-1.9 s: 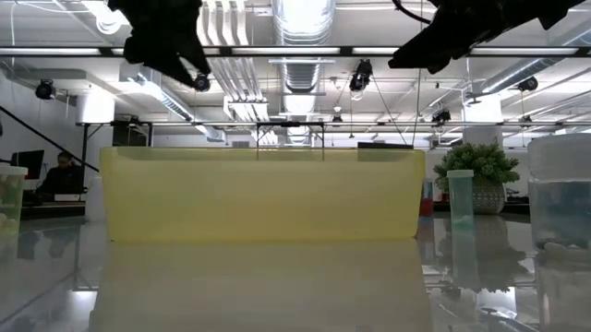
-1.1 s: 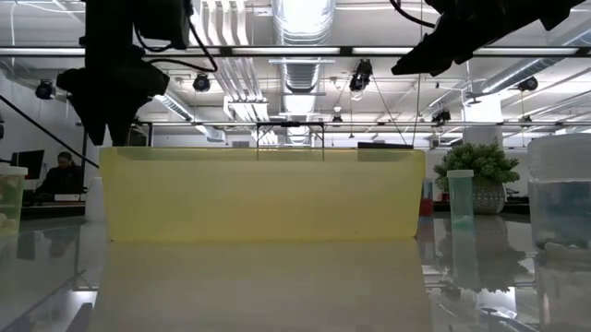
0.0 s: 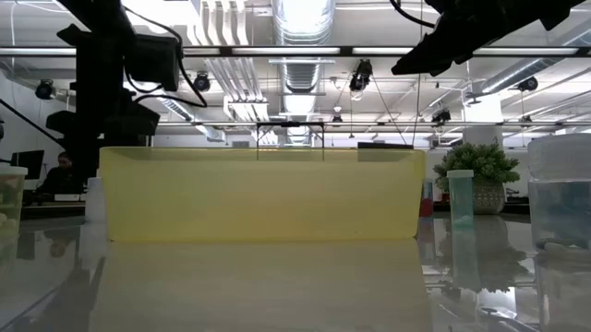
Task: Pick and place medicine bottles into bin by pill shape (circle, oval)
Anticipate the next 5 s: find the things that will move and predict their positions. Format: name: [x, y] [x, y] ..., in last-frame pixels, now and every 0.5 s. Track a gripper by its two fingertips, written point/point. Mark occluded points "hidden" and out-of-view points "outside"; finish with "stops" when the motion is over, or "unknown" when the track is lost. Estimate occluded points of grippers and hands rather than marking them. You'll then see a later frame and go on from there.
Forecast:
white medicine bottle: [97, 199] [95, 199] [147, 162] [211, 116] [244, 122] [235, 173] hidden hidden hidden hidden hidden
robot's left gripper: [92, 184]/[111, 187] [97, 185]/[105, 186] [148, 131]/[157, 127] [223, 66]/[229, 53] [246, 112]/[254, 103] [220, 169]/[225, 168] [208, 170]/[212, 171] [200, 179]/[205, 182] [202, 157]/[206, 157] [250, 95]/[247, 87] [287, 56]/[282, 52]
robot's right gripper: [395, 61]/[390, 66] [395, 61]/[390, 66] [395, 61]/[390, 67] [395, 63]/[390, 68] [397, 67]/[391, 72] [397, 70]/[392, 74] [397, 70]/[392, 75] [397, 70]/[392, 75] [397, 70]/[392, 75] [396, 69]/[391, 74] [402, 75]/[399, 85]

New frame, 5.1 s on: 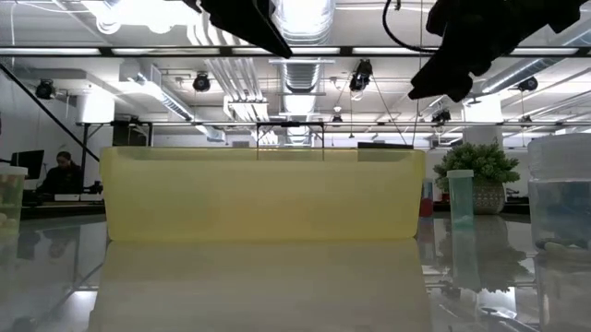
green pill vial: [461, 197] [461, 197] [461, 197] [461, 197] [461, 197] [461, 197] [458, 190] [453, 178] [449, 169] hidden hidden
robot's left gripper: [289, 55]/[283, 52] [291, 36]/[292, 40] [250, 30]/[253, 34] [223, 18]/[226, 20] stops
robot's right gripper: [410, 81]/[407, 92] [428, 79]/[430, 99] [458, 110]/[467, 120] [457, 113]/[456, 123] [460, 148]/[441, 153] [465, 182]/[444, 183] [461, 183]/[444, 183] [459, 189]/[449, 189] [430, 137]/[423, 140] [351, 111]/[348, 113] [320, 140]/[319, 141]

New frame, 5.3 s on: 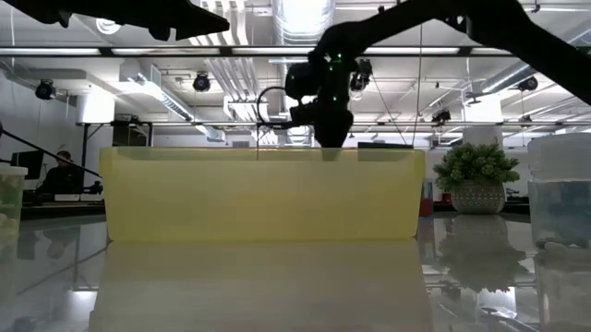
robot's right gripper: [326, 172]/[325, 172] [324, 186]/[324, 186] [325, 191]/[325, 191] [324, 191]/[323, 191] [324, 177]/[324, 177] [333, 135]/[335, 139] [367, 111]/[374, 120] [407, 143]/[423, 147] [409, 175]/[427, 176] [404, 187]/[422, 188] [407, 187]/[420, 188]

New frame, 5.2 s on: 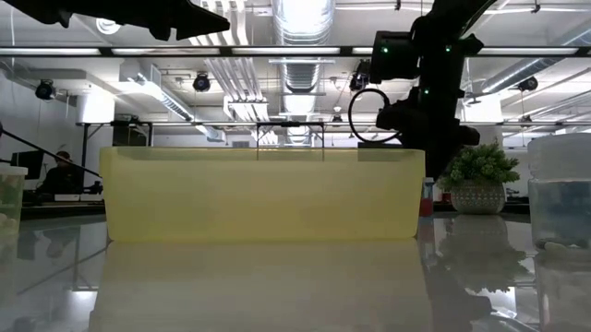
blue vial with red pills: [425, 199] [423, 188] [393, 140] [364, 125] [348, 147] [331, 169] hidden hidden hidden hidden hidden
robot's right gripper: [408, 187]/[419, 188] [409, 185]/[417, 186] [380, 125]/[387, 129] [344, 89]/[350, 96] [317, 105]/[321, 112] [319, 148]/[322, 152] [319, 179]/[322, 180] [319, 183]/[322, 183] [318, 167]/[324, 170] [310, 104]/[311, 109] [325, 66]/[322, 70]

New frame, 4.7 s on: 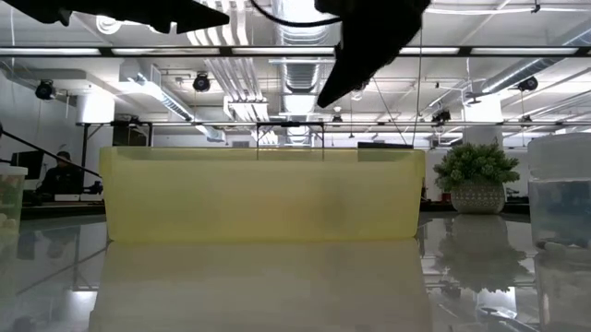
robot's left gripper: [223, 16]/[226, 17] [226, 22]/[229, 16] [239, 35]/[244, 26] [254, 21]/[259, 9] [282, 9]/outside [224, 56]/[240, 37] [80, 100]/[98, 96] [37, 133]/[53, 132] outside/[15, 165] outside/[14, 173] [0, 172]/[9, 172]
robot's right gripper: [316, 101]/[314, 104] [337, 43]/[333, 48] [366, 34]/[359, 39] [401, 19]/[392, 25] outside/[427, 2] stops

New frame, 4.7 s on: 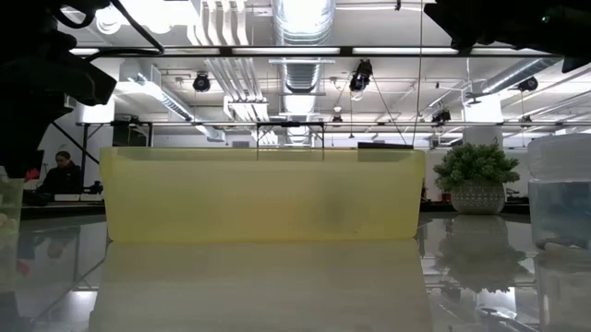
yellow pill vial: [6, 201] [14, 190] [68, 136] [185, 104] [227, 110] hidden hidden hidden hidden hidden hidden
robot's left gripper: outside/[11, 173] [1, 169]/[10, 169] [77, 110]/[84, 107] [183, 91]/[189, 88] [237, 117]/[240, 117] [249, 162]/[250, 163] [245, 171]/[246, 173] [243, 176]/[244, 177] [236, 182]/[237, 184] [236, 180]/[238, 183] [253, 129]/[257, 130]
robot's right gripper: outside/[426, 2] outside/[426, 2] outside/[426, 1] outside/[426, 2] [424, 3]/[417, 11] [409, 23]/[405, 31] [406, 29]/[402, 36] [406, 32]/[402, 38] [406, 34]/[402, 40] [406, 35]/[402, 41] [405, 41]/[402, 51]

